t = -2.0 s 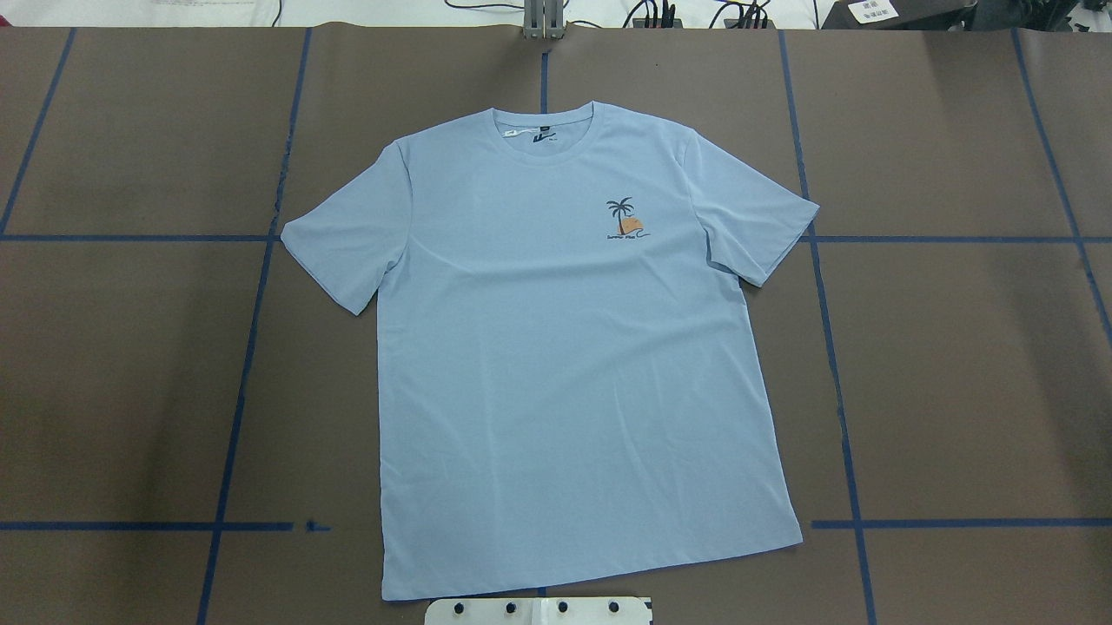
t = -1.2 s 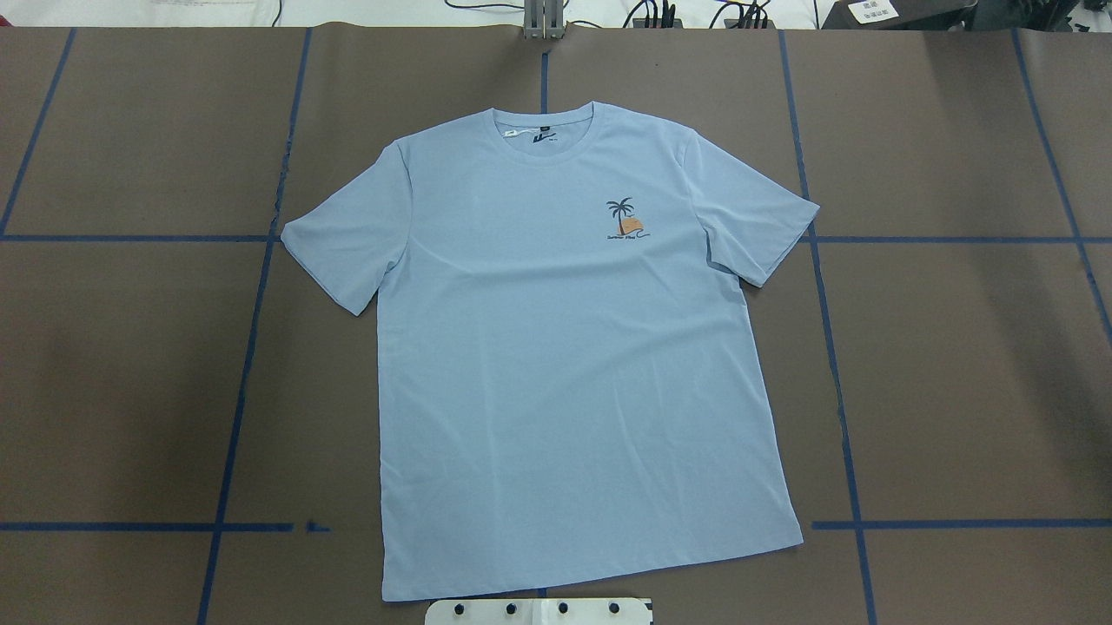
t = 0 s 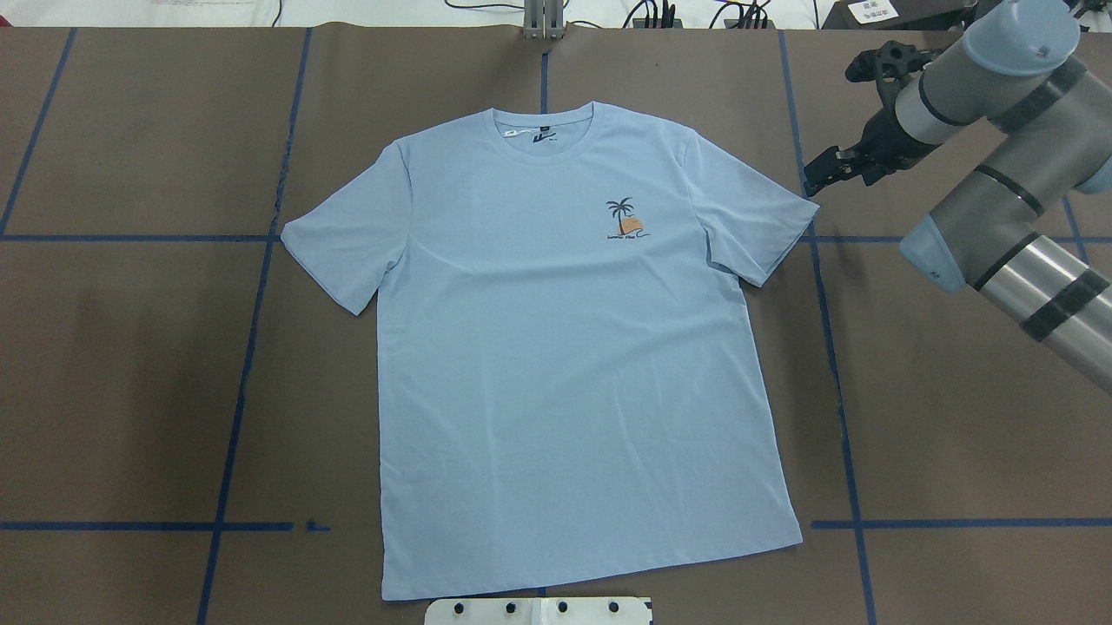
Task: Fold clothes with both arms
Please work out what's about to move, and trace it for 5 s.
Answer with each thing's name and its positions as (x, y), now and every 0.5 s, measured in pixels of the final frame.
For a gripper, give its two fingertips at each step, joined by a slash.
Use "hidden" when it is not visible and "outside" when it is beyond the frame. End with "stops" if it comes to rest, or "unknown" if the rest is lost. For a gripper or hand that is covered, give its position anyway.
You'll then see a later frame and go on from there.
robot's left gripper: outside outside outside outside outside outside outside outside (63, 128)/(128, 126) (233, 206)/(292, 194) (279, 237)/(332, 225)
robot's right gripper: (808, 191)/(861, 181) (788, 210)/(841, 200) (791, 218)/(830, 210) (799, 212)/(804, 211) (767, 196)/(768, 196) (657, 189)/(658, 189) (595, 167)/(604, 165) (573, 164)/(625, 157) (649, 145)/(714, 147) (758, 142)/(822, 139) (776, 154)/(839, 146)

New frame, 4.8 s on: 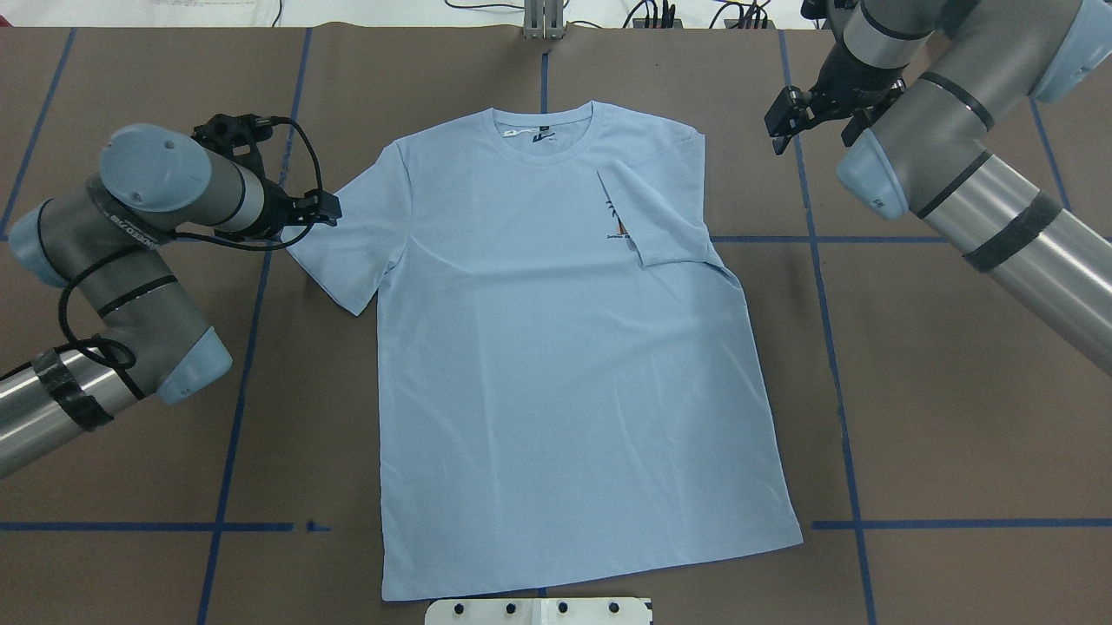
robot's left gripper: (275, 232)/(331, 220) (272, 232)/(325, 222) (264, 235)/(312, 226) (273, 236)/(306, 230) (296, 230)/(297, 230) (345, 211)/(346, 211) (441, 186)/(443, 185) (483, 200)/(484, 200) (487, 202)/(492, 201) (471, 217)/(517, 203) (399, 254)/(463, 239)
robot's right gripper: (777, 150)/(840, 143) (775, 156)/(838, 148) (771, 161)/(834, 152) (771, 162)/(833, 154) (772, 163)/(834, 154) (775, 165)/(837, 157) (780, 169)/(842, 161) (783, 179)/(845, 170) (779, 184)/(841, 176) (766, 200)/(827, 193) (742, 300)/(805, 299)

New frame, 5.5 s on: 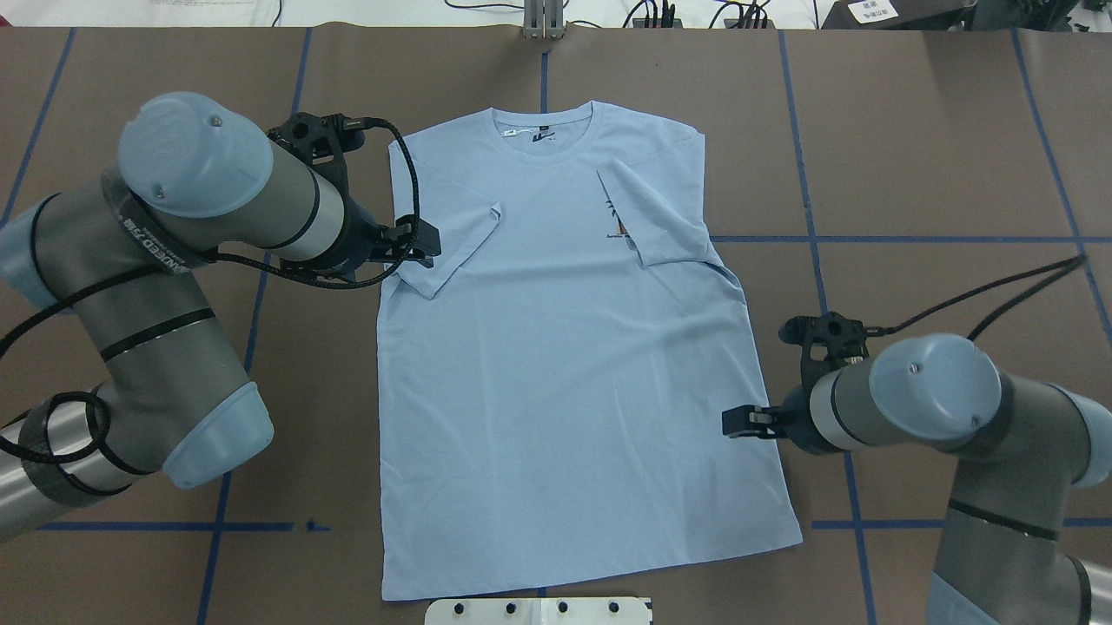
robot's left gripper: (357, 273)/(428, 259) (356, 273)/(428, 260) (355, 274)/(427, 260) (354, 274)/(426, 261) (353, 274)/(425, 261) (343, 283)/(414, 269) (339, 410)/(411, 387) (364, 542)/(434, 513) (364, 573)/(430, 543) (356, 579)/(415, 553) (361, 592)/(415, 567)
robot's right gripper: (732, 427)/(798, 430) (754, 504)/(821, 506) (761, 518)/(823, 519) (760, 520)/(812, 522) (784, 522)/(788, 522) (785, 518)/(786, 519) (781, 507)/(782, 507) (778, 501)/(779, 501) stops

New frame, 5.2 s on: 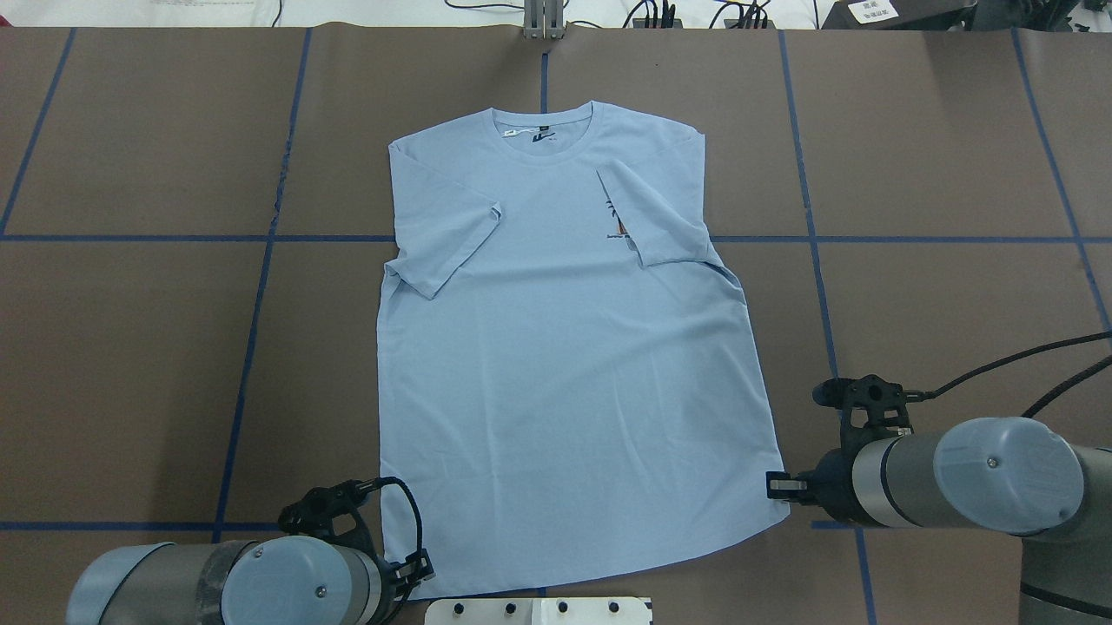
light blue T-shirt: (568, 356) (568, 356) (564, 354) (560, 354) (561, 358) (567, 377) (576, 405) (573, 377) (566, 326) (560, 288) (558, 277)
robot's left gripper: (363, 598)/(415, 574) (367, 605)/(417, 582) (383, 600)/(407, 589) (392, 594)/(394, 593) (385, 589)/(387, 587) (372, 590)/(374, 589) (364, 613)/(366, 613) (355, 539)/(357, 538) (346, 385)/(349, 384) (344, 267)/(346, 267) (365, 204)/(367, 204)
robot's right gripper: (778, 492)/(780, 492) (781, 491)/(782, 491) (783, 489)/(784, 489) (784, 486)/(786, 486) (782, 484)/(783, 485) (813, 527)/(815, 527) (827, 592)/(828, 593) (792, 508)/(793, 508) (771, 338)/(772, 339) (747, 222)/(748, 222) (732, 174)/(733, 175)

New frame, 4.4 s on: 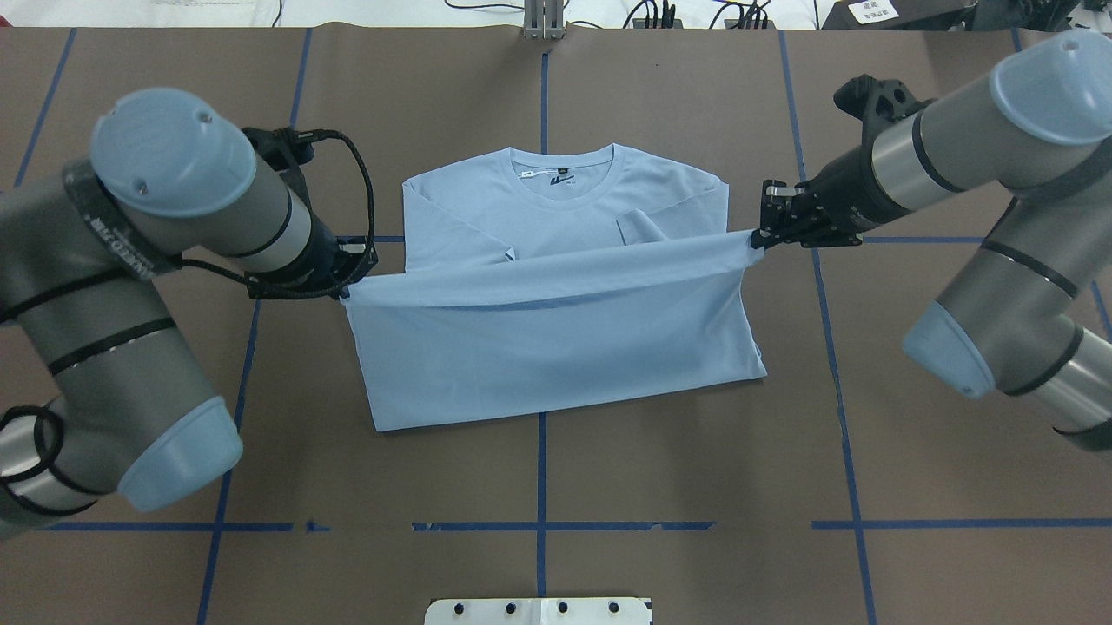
light blue T-shirt: (561, 292) (557, 279) (561, 273) (565, 266) stops
robot's left gripper: (341, 294)/(343, 293) (361, 211)/(363, 211) (376, 191)/(378, 190) (393, 176)/(395, 176) (400, 174)/(401, 173) (389, 177)/(409, 171) (367, 177)/(425, 160) (359, 176)/(421, 157) stops
robot's right gripper: (754, 245)/(755, 246) (734, 179)/(735, 180) (727, 167)/(728, 167) (720, 158)/(721, 158) (714, 150)/(715, 150) (709, 157)/(725, 163) (694, 168)/(746, 188) (700, 263)/(757, 278) (718, 311)/(775, 323) (714, 330)/(761, 339) (737, 339)/(738, 340)

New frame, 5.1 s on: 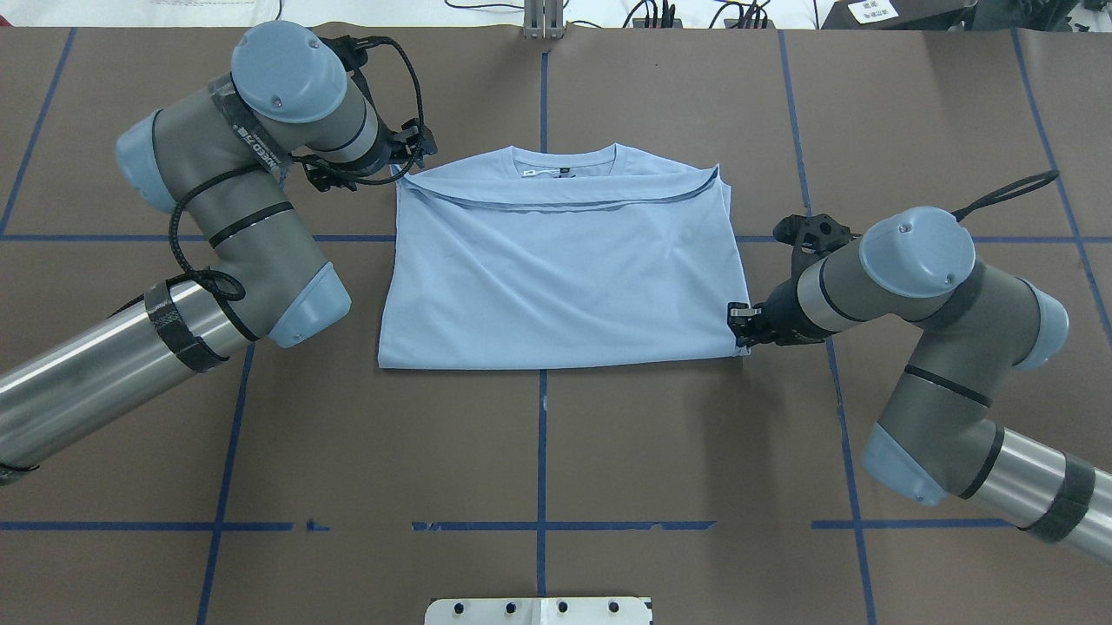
light blue T-shirt: (566, 264) (609, 325) (651, 386) (664, 413) (664, 413) (664, 413) (664, 413) (664, 413) (654, 409) (644, 403) (634, 398)
robot's left gripper: (355, 183)/(417, 163) (357, 182)/(419, 162) (361, 190)/(423, 169) (380, 225)/(442, 203) (400, 345)/(457, 312) (430, 425)/(477, 391) (425, 433)/(467, 403) (430, 433)/(464, 408) (440, 430)/(455, 419) (446, 425)/(447, 424) (419, 369)/(420, 368)
robot's right gripper: (739, 341)/(740, 341) (750, 416)/(752, 417) (787, 556)/(789, 556) (778, 581)/(808, 582) (744, 450)/(810, 463) (747, 410)/(811, 426) (746, 406)/(810, 422) stops

